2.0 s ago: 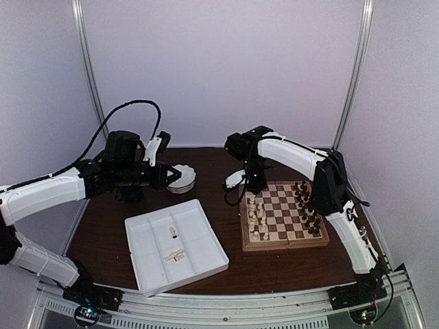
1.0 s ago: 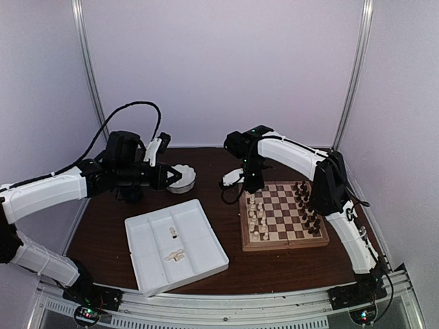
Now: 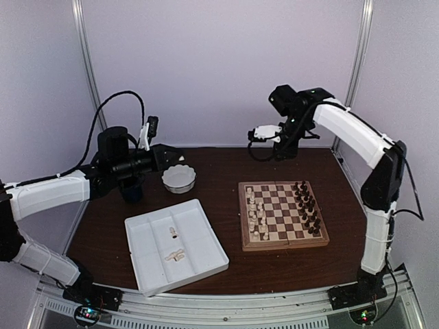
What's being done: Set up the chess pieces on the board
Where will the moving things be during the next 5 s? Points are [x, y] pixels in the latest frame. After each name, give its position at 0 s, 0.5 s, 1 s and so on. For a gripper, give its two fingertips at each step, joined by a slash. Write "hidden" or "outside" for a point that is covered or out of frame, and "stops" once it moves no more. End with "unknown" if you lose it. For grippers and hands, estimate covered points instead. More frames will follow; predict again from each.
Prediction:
white chess pawn: [181, 158] [214, 135] [235, 159] hidden hidden [249, 158] [258, 170] [258, 171] [259, 171] stops
robot's left gripper: [182, 152]/[183, 152] [214, 128]/[215, 128] [236, 152]/[237, 153] [248, 146]/[248, 147] [249, 146]/[249, 147] [246, 142]/[251, 145] [238, 164]/[246, 165] [248, 171]/[254, 170] [254, 170]/[259, 169] [257, 170]/[261, 170] [260, 169]/[261, 169]
robot's right gripper: [276, 161]/[278, 152] [251, 148]/[254, 140] [257, 163]/[256, 155] [247, 161]/[246, 155] [245, 158]/[245, 156] [249, 168]/[249, 166] [258, 179]/[258, 176] [258, 180]/[259, 177] [258, 180]/[258, 177] [258, 180]/[258, 177] [266, 180]/[267, 172]

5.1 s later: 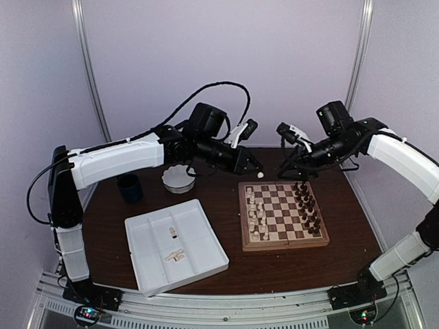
white chess pawn: [260, 174] [262, 187] [261, 196] stops
robot's left gripper: [260, 169]/[261, 170] [267, 188]/[269, 188] [265, 192]/[267, 193] [263, 194]/[264, 195] [263, 195]/[264, 196] [262, 192]/[265, 196] [258, 173]/[264, 179] [189, 145]/[198, 150] [166, 174]/[175, 176] stops
robot's right gripper: [278, 176]/[280, 168] [307, 177]/[312, 172] [307, 176]/[311, 171] [307, 176]/[311, 171] [306, 176]/[311, 171] [306, 177]/[311, 172] [303, 175]/[308, 170] [272, 184]/[276, 179] [260, 198]/[264, 191] [262, 197]/[265, 193] [263, 198]/[264, 196]

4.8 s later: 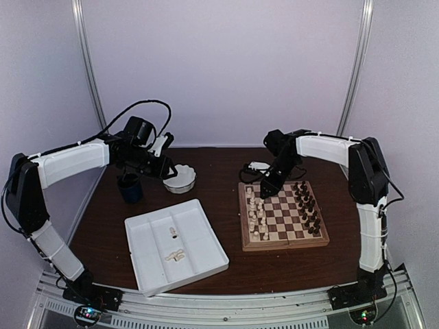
white chess rook: [179, 257] [179, 257] [179, 257] [179, 257] [179, 257] [179, 257] [179, 257] [179, 257] [177, 253] [185, 220] [197, 199]
white chess pawn: [178, 252] [178, 252] [178, 252] [178, 252] [178, 252] [178, 252] [178, 252] [178, 252] [177, 249] [177, 241] [177, 239]
robot's left gripper: [169, 173]/[177, 174] [170, 173]/[177, 174] [170, 173]/[177, 174] [170, 173]/[177, 175] [171, 175]/[178, 176] [165, 214]/[172, 217] [170, 250]/[175, 255] [167, 255]/[171, 259] [168, 255]/[169, 257] [178, 219]/[180, 221] [196, 204]/[198, 206]
robot's right gripper: [262, 198]/[265, 195] [261, 198]/[262, 197] [260, 199]/[261, 197] [260, 199]/[261, 197] [261, 196]/[264, 192] [275, 182]/[278, 175] [274, 189]/[277, 182] [273, 189]/[276, 182] [273, 189]/[276, 182] [251, 184]/[253, 177] [219, 200]/[222, 196]

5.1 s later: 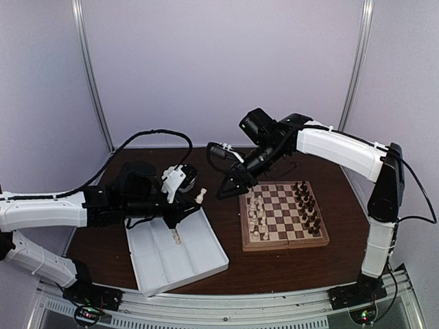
white chess rook: [200, 196] [206, 204] [206, 203] [206, 202] [237, 170] [246, 176] [249, 183] [250, 186] [250, 186] hidden hidden
white chess pawn: hidden hidden hidden hidden [200, 209] [199, 212] [198, 213] [198, 213] [199, 208] [200, 198] [202, 202]
robot's left gripper: [198, 204]/[199, 206] [203, 211]/[204, 213] [204, 210]/[205, 211] [204, 209]/[205, 210] [200, 212]/[201, 213] [199, 215]/[200, 216] [198, 217]/[199, 218] [197, 217]/[198, 219] [197, 211]/[199, 212] [181, 198]/[183, 199] [200, 208]/[201, 208]
robot's right gripper: [217, 198]/[219, 194] [206, 196]/[209, 192] [208, 197]/[210, 193] [209, 197]/[209, 196] [239, 166]/[240, 165] [248, 177]/[249, 176] [250, 185]/[251, 183] [249, 186]/[252, 182] [250, 169]/[254, 165] [236, 198]/[238, 191] [223, 206]/[220, 195]

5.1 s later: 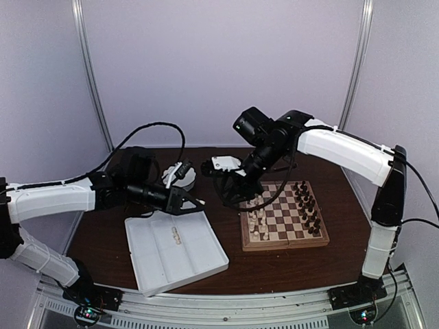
white chess pawn: [202, 202] [206, 215] hidden hidden hidden [219, 190] hidden hidden hidden [237, 176] [242, 180]
robot's left gripper: [201, 208]/[202, 209] [206, 222]/[207, 221] [211, 222]/[212, 222] [213, 223]/[213, 222] [204, 207]/[207, 207] [206, 184]/[212, 191] [215, 182]/[218, 184] [218, 181]/[220, 182] [226, 180]/[228, 181] [235, 173]/[237, 174] [240, 175]/[242, 176]
robot's right gripper: [225, 206]/[221, 194] [221, 219]/[213, 204] [215, 222]/[208, 210] [216, 224]/[212, 218] [219, 216]/[218, 212] [215, 199]/[215, 198] [214, 196]/[214, 195] [232, 188]/[233, 183] [266, 158]/[268, 157] [271, 173]/[273, 172] [277, 184]/[278, 182]

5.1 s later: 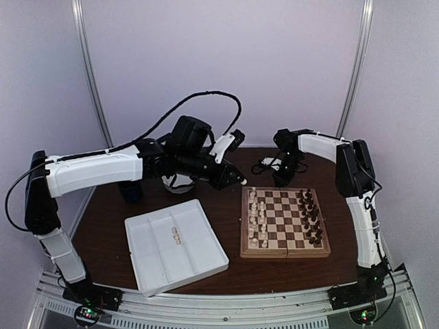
white chess pawn: [262, 205] [263, 221] stops
white chess rook: [254, 191] [255, 206] hidden hidden hidden hidden hidden [255, 206] stops
white chess pawn: [243, 182] [254, 195] [261, 204] [264, 212] stops
wooden chessboard: [283, 222] [283, 240] stops
robot's left gripper: [242, 177]/[243, 179] [253, 191]/[255, 192] [267, 200]/[268, 202] [267, 208]/[268, 210] [266, 211]/[267, 213] [265, 213]/[266, 216] [268, 207]/[270, 211] [217, 175]/[223, 181] [166, 223]/[174, 224] [169, 234]/[176, 235] [174, 241]/[180, 241]
robot's right gripper: [278, 189]/[279, 187] [280, 203]/[281, 202] [296, 164]/[299, 162] [295, 170]/[298, 168] stops

